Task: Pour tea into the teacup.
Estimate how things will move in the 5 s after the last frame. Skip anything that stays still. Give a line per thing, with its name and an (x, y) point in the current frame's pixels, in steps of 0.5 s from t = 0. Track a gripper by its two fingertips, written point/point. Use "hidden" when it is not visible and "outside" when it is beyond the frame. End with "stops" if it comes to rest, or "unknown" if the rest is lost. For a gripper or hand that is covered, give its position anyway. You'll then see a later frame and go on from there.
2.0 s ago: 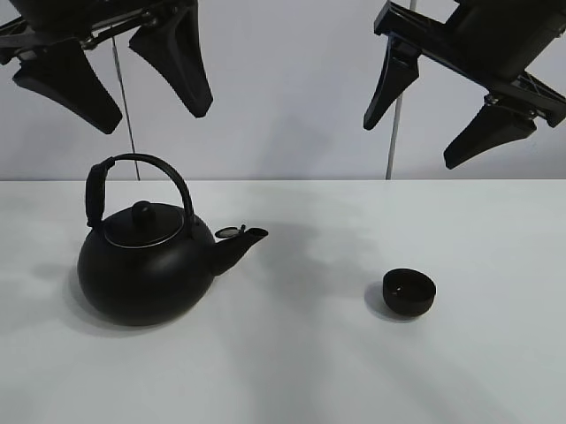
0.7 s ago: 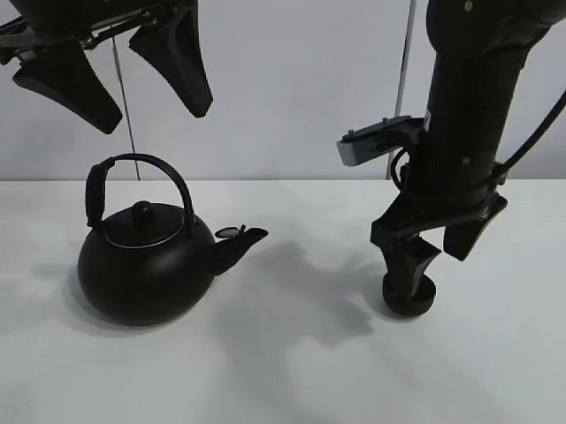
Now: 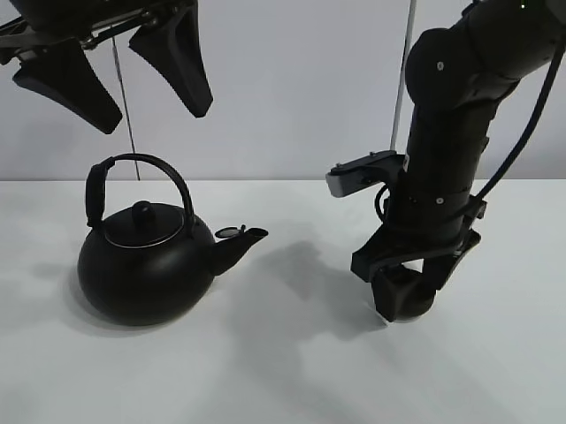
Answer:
small black teacup: (409, 292) (402, 289) (341, 262) (307, 264) (303, 273) (303, 277) stops
right gripper: (389, 319)/(433, 290) (385, 315)/(419, 295) (323, 286)/(356, 267) (290, 291)/(323, 270) (287, 299)/(321, 277) (287, 304)/(324, 280) (284, 309)/(334, 279) (316, 241)/(384, 229) (352, 163)/(438, 170) (353, 157)/(441, 167) (353, 154)/(442, 167)

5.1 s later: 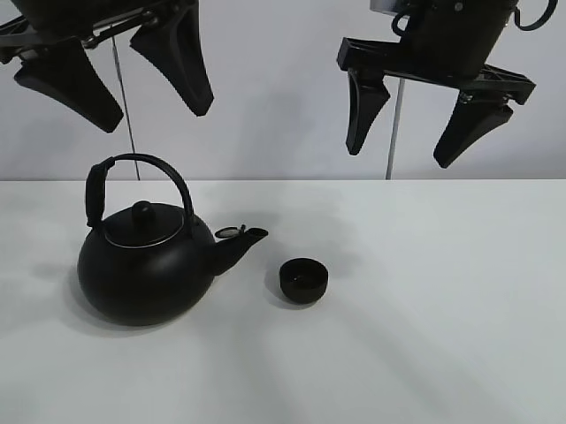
black teapot: (154, 253) (154, 253) (154, 253) (154, 253) (154, 253) (154, 253) (154, 253) (154, 253) (153, 252) (155, 249) (179, 236)
left gripper: (113, 128)/(203, 113) (45, 111)/(132, 115) (31, 139)/(90, 143) (68, 176)/(111, 183) (87, 180)/(124, 187) (99, 177)/(131, 182) (107, 180)/(134, 187) (114, 184)/(137, 191) (118, 186)/(134, 195) (124, 183)/(130, 194) (158, 170)/(160, 186)
right gripper: (353, 154)/(442, 167) (330, 109)/(411, 126) (318, 69)/(393, 89) (314, 53)/(389, 75) stops

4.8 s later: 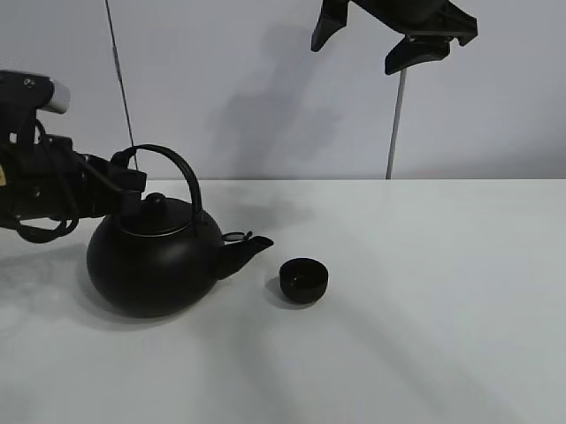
black teapot: (163, 246) (204, 221) (204, 222) (202, 224) (201, 226) (201, 226) (200, 225) (200, 225) (202, 226) (205, 213) (178, 223)
left gripper: (139, 178)/(141, 193) (186, 158)/(187, 176) (189, 158)/(189, 178) (190, 158)/(189, 180) (193, 158)/(191, 181) (195, 158)/(192, 181) (195, 157)/(191, 180) (195, 157)/(191, 180) (195, 157)/(192, 180) (190, 151)/(189, 174) (144, 163)/(142, 188)

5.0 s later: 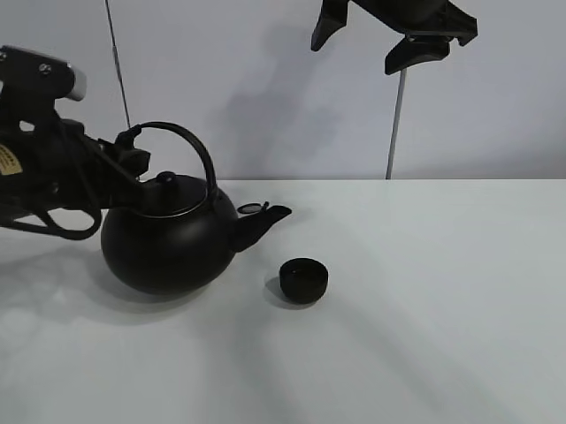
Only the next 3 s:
black teapot: (178, 223) (157, 256) (157, 263) stops
left gripper: (144, 163)/(142, 188) (122, 190)/(127, 216) (134, 184)/(141, 214) (66, 202)/(134, 228) (35, 212)/(109, 226) (65, 147)/(144, 143) (82, 109)/(165, 94)
right gripper: (314, 51)/(388, 73) (314, 51)/(388, 73) (314, 51)/(388, 73) (314, 51)/(388, 73) (314, 51)/(388, 73) (315, 97)/(395, 123) (316, 124)/(400, 153)

